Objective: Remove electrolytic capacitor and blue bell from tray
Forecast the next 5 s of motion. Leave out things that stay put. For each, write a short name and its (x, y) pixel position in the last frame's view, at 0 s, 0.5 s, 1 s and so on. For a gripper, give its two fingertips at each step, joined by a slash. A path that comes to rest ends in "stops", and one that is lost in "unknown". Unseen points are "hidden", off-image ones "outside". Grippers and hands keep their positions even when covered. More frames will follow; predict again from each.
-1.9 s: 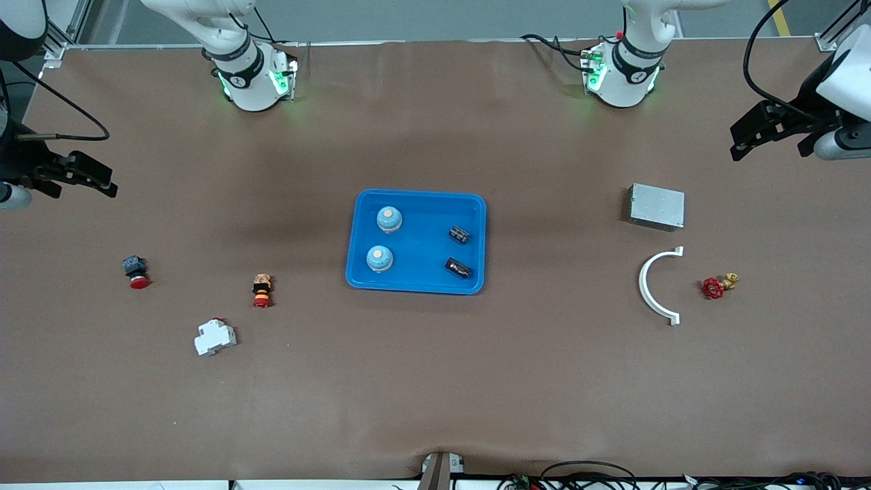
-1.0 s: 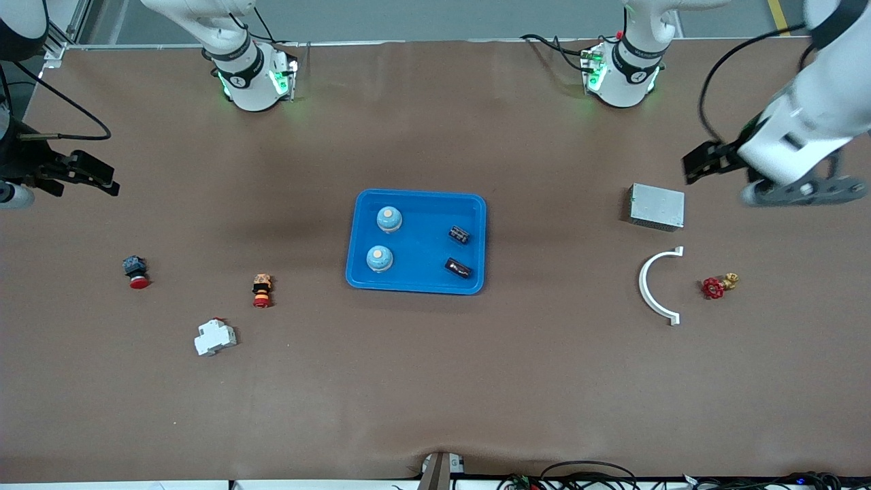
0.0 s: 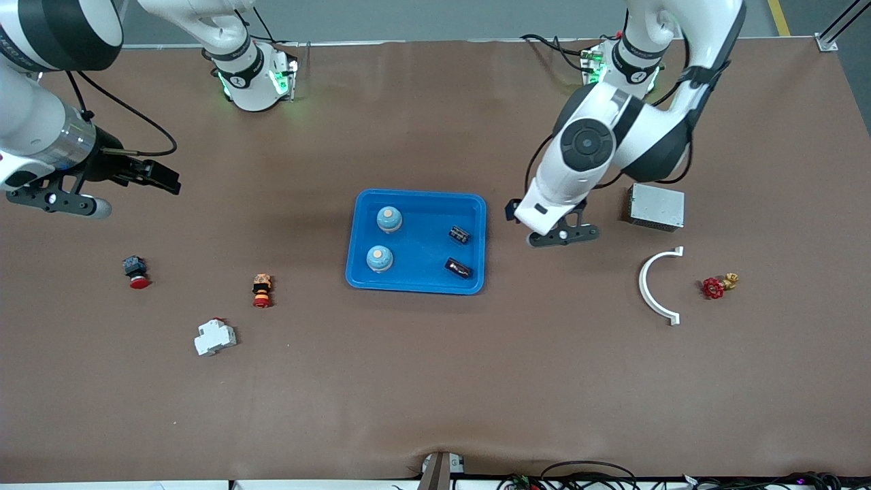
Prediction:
robot's left gripper: (518, 219)/(559, 214) (470, 230)/(502, 216) (448, 239)/(468, 221) (450, 245)/(466, 228) (456, 244)/(464, 235) (491, 244)/(500, 236) (571, 268)/(582, 259) (655, 280)/(667, 274) (681, 288)/(693, 282) (674, 292)/(700, 279) (635, 299)/(668, 278)
robot's right gripper: (131, 182)/(177, 189) (157, 192)/(204, 196) (218, 205)/(261, 208) (278, 209)/(320, 213) (309, 207)/(349, 210) (338, 211)/(375, 214) (347, 215)/(383, 218) (363, 212)/(398, 216) (365, 212)/(399, 215) stops

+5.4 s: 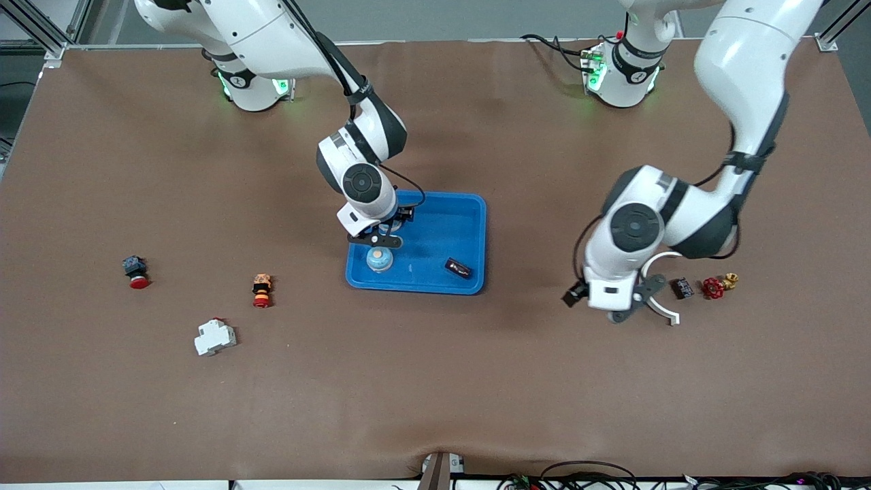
blue bell: hidden hidden hidden (297, 216) (215, 229) (155, 248) (152, 259) (183, 260) (197, 262) (205, 263) (210, 264)
long dark electrolytic capacitor: (459, 268) (459, 268) hidden hidden hidden hidden hidden hidden hidden hidden (603, 274)
robot's left gripper: (576, 298)/(605, 273) (493, 284)/(517, 257) (452, 276)/(472, 251) (446, 274)/(461, 253) (450, 273)/(463, 255) (451, 269)/(458, 260) (472, 263)/(480, 253) (555, 265)/(563, 254) (592, 274)/(599, 264) (598, 275)/(607, 263) (618, 298)/(641, 269)
robot's right gripper: (375, 214)/(404, 217) (379, 215)/(402, 217) (364, 204)/(389, 206) (282, 209)/(310, 206) (201, 225)/(230, 218) (120, 250)/(150, 238) (140, 266)/(166, 254) (172, 261)/(195, 250) (186, 264)/(208, 253) (196, 265)/(218, 256) (198, 265)/(220, 256)

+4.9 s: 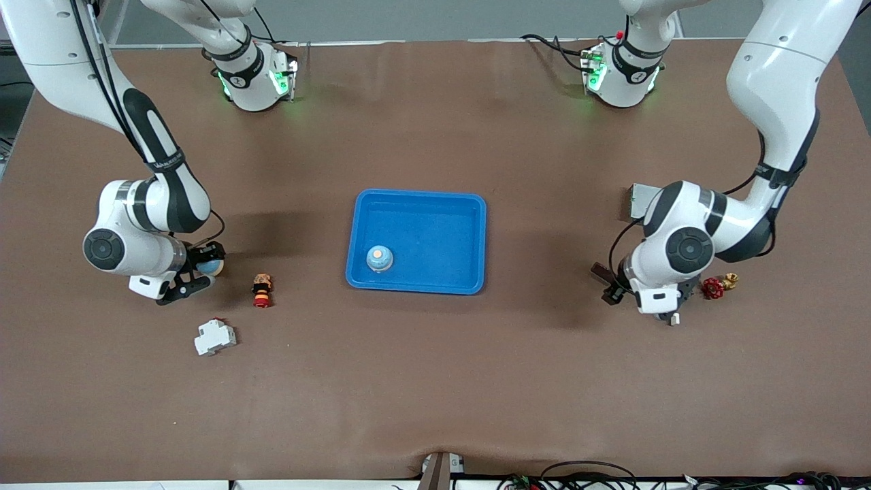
robot's left gripper: (610, 292)/(628, 267) (638, 305)/(670, 277) (687, 288)/(729, 265) (751, 265)/(805, 251) (785, 212)/(848, 202) (786, 175)/(849, 164) (770, 171)/(832, 163) (766, 170)/(829, 163) stops
robot's right gripper: (198, 265)/(220, 256) (199, 266)/(220, 257) (192, 268)/(223, 255) (203, 257)/(236, 249) (240, 246)/(276, 246) (292, 241)/(331, 247) (332, 249)/(370, 253) (349, 254)/(385, 258) (359, 255)/(394, 257) stops

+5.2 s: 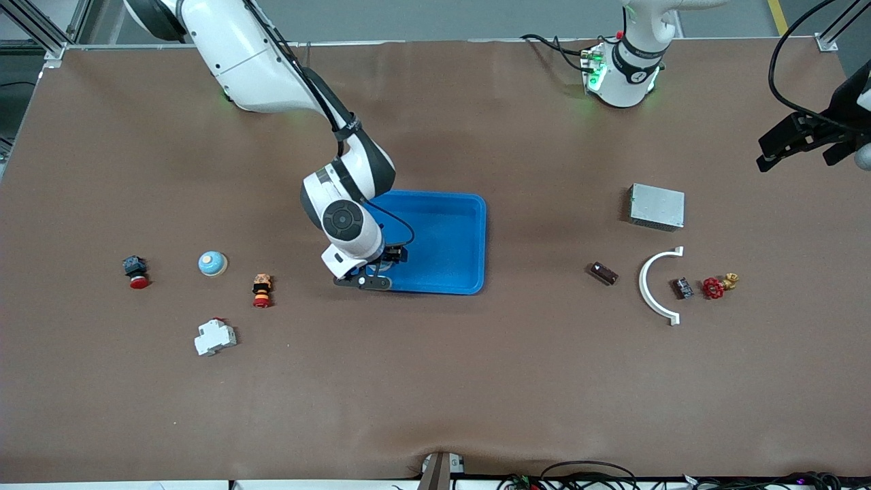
blue bell: (380, 259) (374, 260) (368, 261) (339, 266) (236, 286) (182, 303) (145, 319) (153, 323) stops
robot's left gripper: (761, 168)/(823, 162) (762, 167)/(823, 161) (764, 165)/(825, 158) (759, 162)/(820, 156) (748, 161)/(810, 156) (748, 162)/(810, 157) (748, 161)/(810, 157) (749, 161)/(811, 156) (750, 161)/(812, 156) (747, 163)/(808, 158) (740, 170)/(800, 166)
robot's right gripper: (363, 257)/(397, 259) (367, 258)/(394, 259) (369, 258)/(393, 259) (329, 263)/(356, 261) (223, 289)/(252, 279) (143, 311)/(171, 294) (133, 329)/(156, 310) (141, 334)/(163, 314) (146, 333)/(166, 314) (146, 334)/(166, 315) (137, 340)/(166, 313)

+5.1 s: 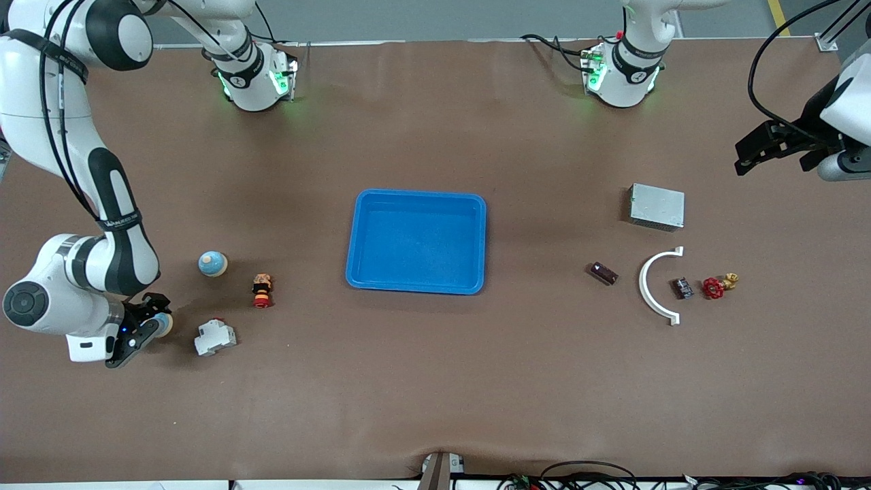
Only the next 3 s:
robot's right gripper: (138, 339)/(166, 311) (135, 305)/(168, 281) (131, 254)/(170, 239) (112, 202)/(157, 194) (95, 169)/(144, 166) (53, 167)/(107, 165) (50, 170)/(104, 168)

